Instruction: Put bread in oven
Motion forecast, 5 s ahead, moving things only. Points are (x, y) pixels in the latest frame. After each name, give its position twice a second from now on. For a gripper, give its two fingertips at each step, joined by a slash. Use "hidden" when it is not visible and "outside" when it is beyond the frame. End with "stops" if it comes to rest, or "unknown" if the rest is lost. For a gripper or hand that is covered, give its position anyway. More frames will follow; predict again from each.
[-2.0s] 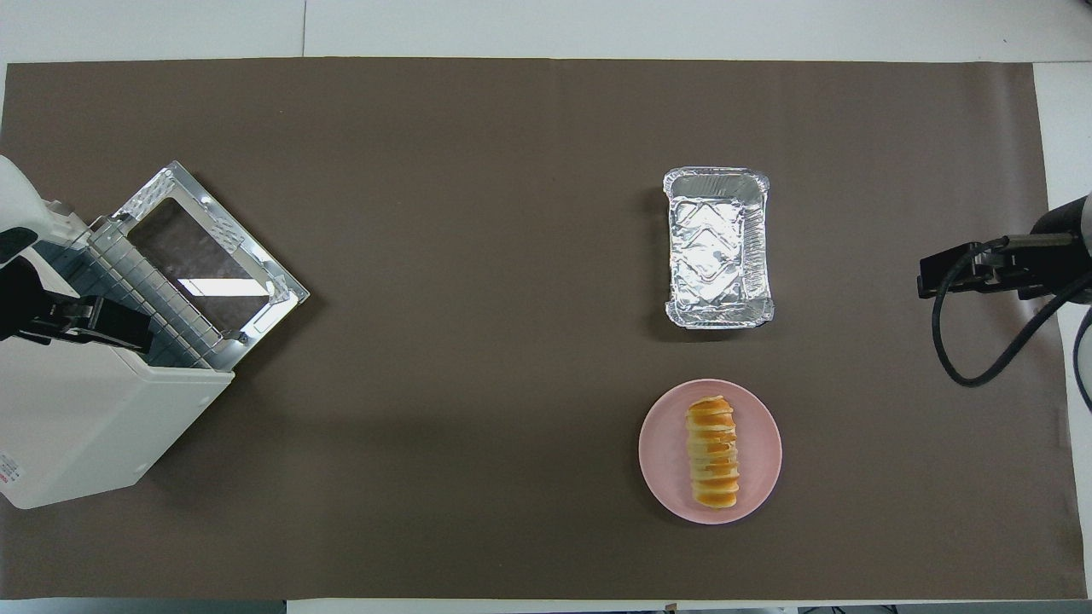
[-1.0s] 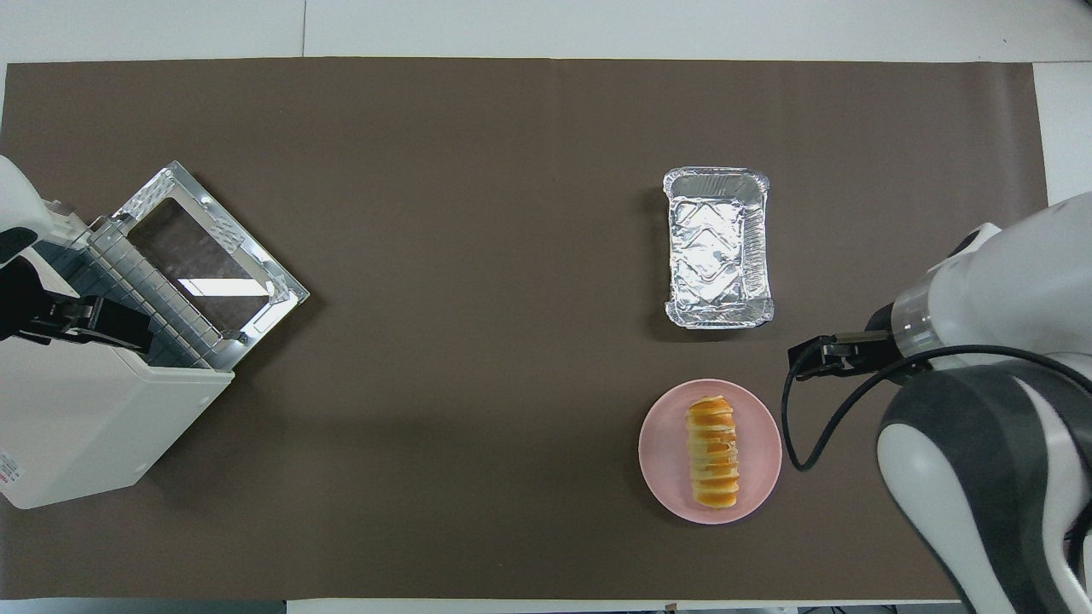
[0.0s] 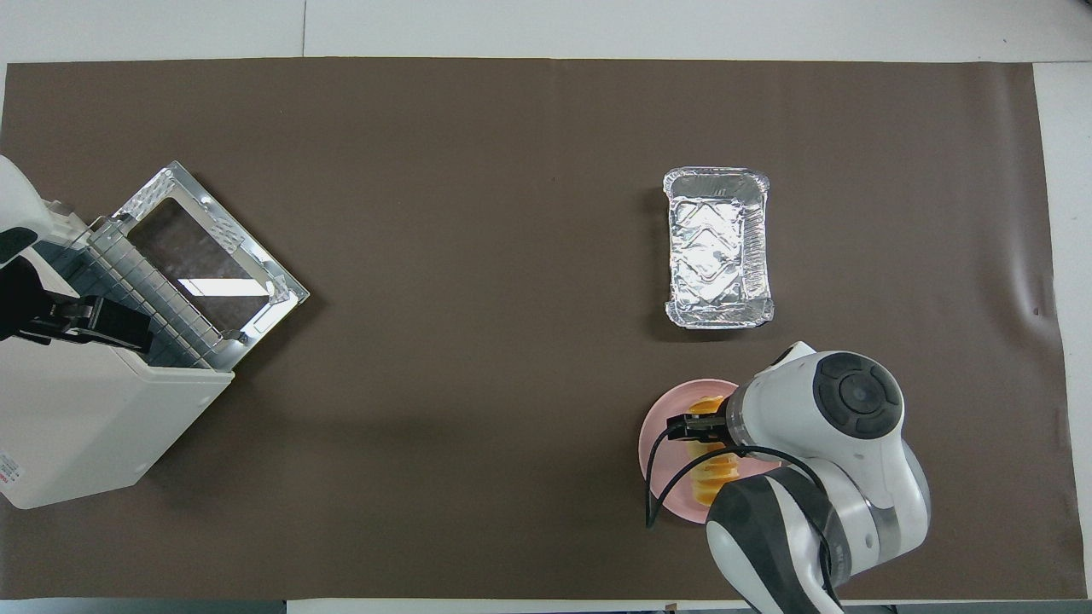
golden ridged bread: (713, 452) (713, 452) (713, 450) (756, 373) (735, 244) (715, 249) (705, 254) (700, 256) (700, 256) (700, 256) (686, 238)
aluminium foil tray: (718, 247) (718, 247) (718, 247) (718, 247) (718, 247) (718, 247) (717, 249) (715, 251) (715, 251) (715, 251) (697, 234)
robot's right gripper: (743, 431)/(682, 432) (733, 438)/(686, 437) (717, 436)/(707, 436) (765, 357)/(758, 357) (740, 229)/(734, 229) (718, 230)/(712, 230) (715, 247)/(705, 247) (778, 217)/(721, 213) (790, 253)/(735, 244) (765, 264)/(743, 260) (744, 247)/(743, 246)

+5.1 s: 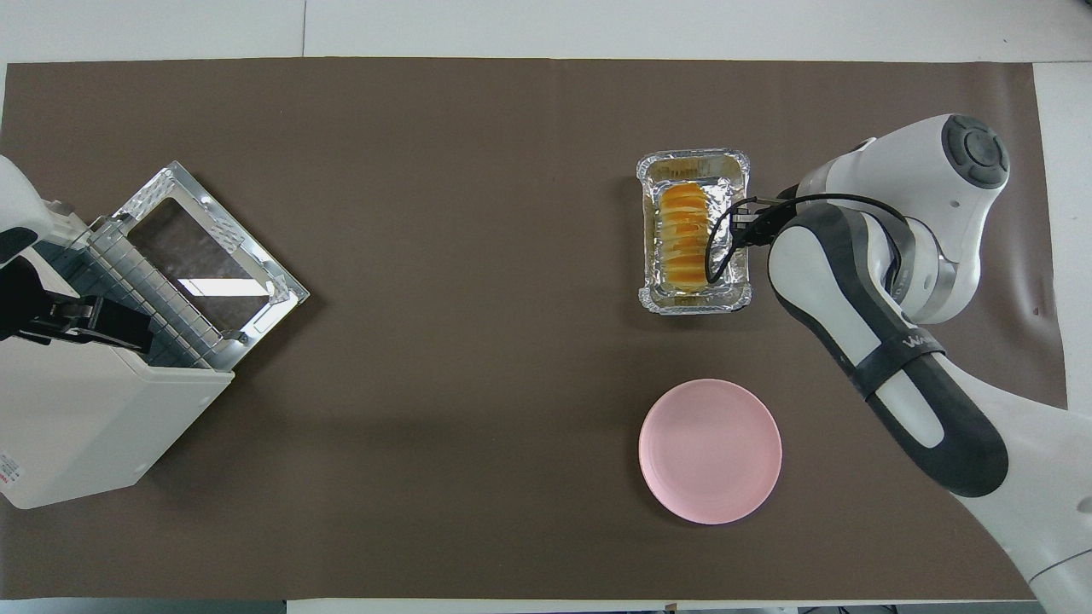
golden ridged bread: (684, 235) (513, 248) (481, 258) (481, 264) (481, 264) (481, 264) (481, 264) (481, 264) (481, 261) (456, 247) (280, 225)
aluminium foil tray: (694, 232) (515, 243) (482, 254) (484, 260) (485, 261) (485, 261) (485, 261) (485, 261) (485, 261) (457, 242) (276, 221)
robot's left gripper: (140, 341)/(46, 334) (140, 341)/(46, 334) (140, 341)/(46, 334) (142, 342)/(48, 334) (211, 309)/(117, 300) (440, 232)/(360, 228) (550, 245)/(482, 243) (557, 271)/(496, 272) (541, 284)/(525, 284) (501, 267)/(500, 267) (328, 209)/(327, 210)
robot's right gripper: (736, 241)/(736, 241) (569, 248)/(569, 248) (526, 263)/(525, 263) (552, 257)/(522, 255) (729, 185)/(658, 189) (920, 238)/(835, 248) (1002, 265)/(912, 269) (1046, 266)/(955, 263) (1063, 274)/(970, 270) (1056, 274)/(963, 271) (1053, 274)/(961, 272)

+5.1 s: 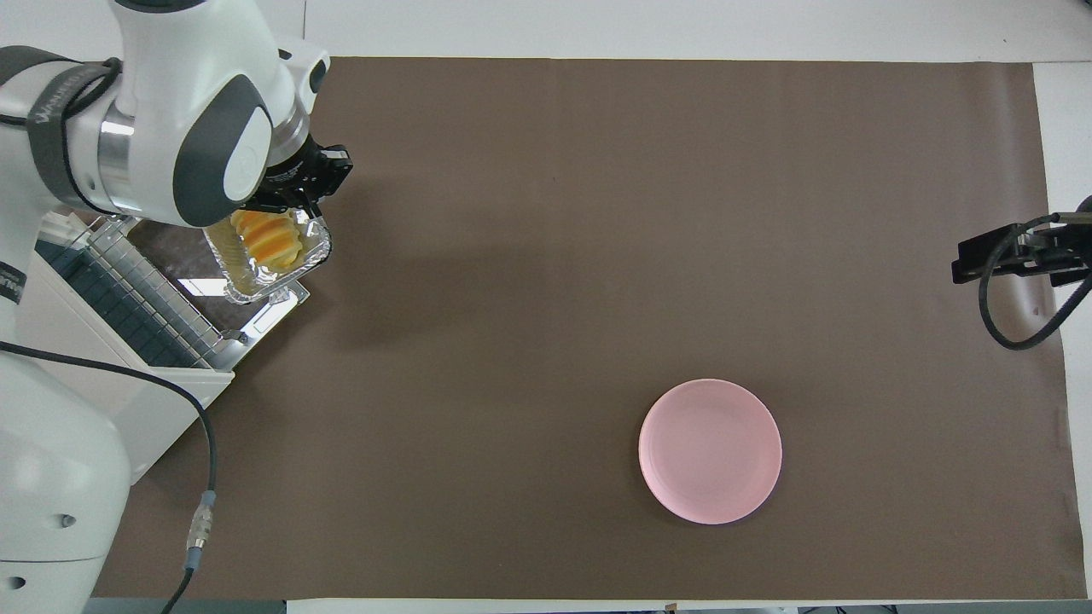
golden ridged bread: (256, 222) (181, 250) (142, 280) (117, 301) stops
aluminium foil tray: (251, 218) (174, 252) (137, 271) (114, 284) stops
robot's left gripper: (306, 208)/(305, 209) (232, 230)/(231, 231) (182, 263)/(181, 263) (166, 284)/(165, 285) (167, 287)/(166, 287) (163, 293)/(162, 294) (170, 282)/(140, 298) (186, 230)/(115, 263) (164, 204)/(83, 226) (121, 258)/(26, 264) (86, 313)/outside
robot's right gripper: (1053, 275)/(960, 273) (1052, 285)/(959, 283) (1056, 296)/(965, 298) (1060, 295)/(969, 298) (1064, 277)/(972, 280) stops

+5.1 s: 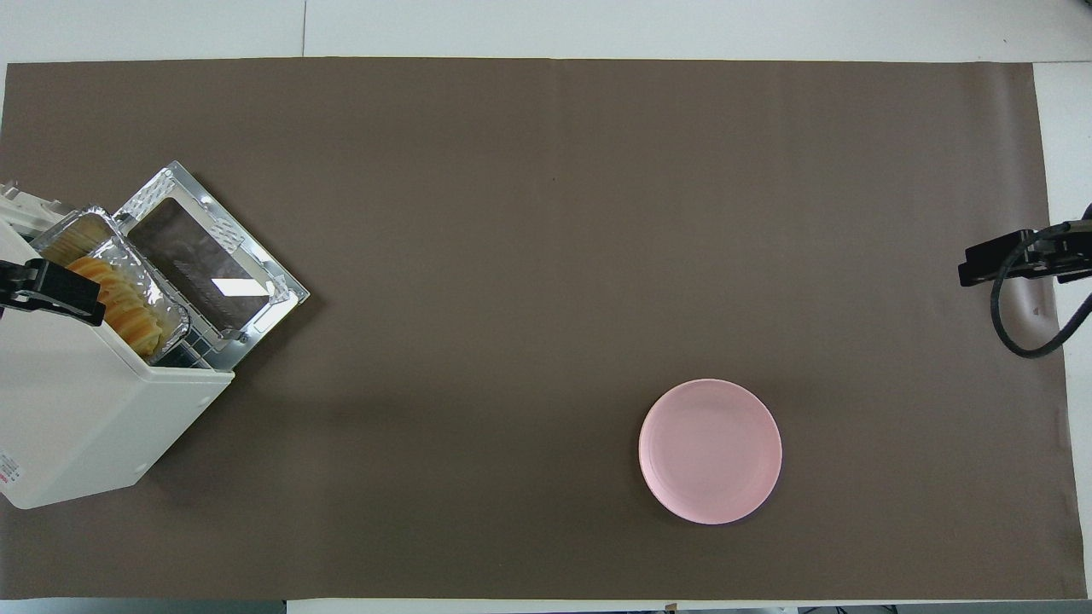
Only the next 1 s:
robot's left gripper: (93, 316)/outside (102, 320)/(6, 315) (113, 309)/(18, 301)

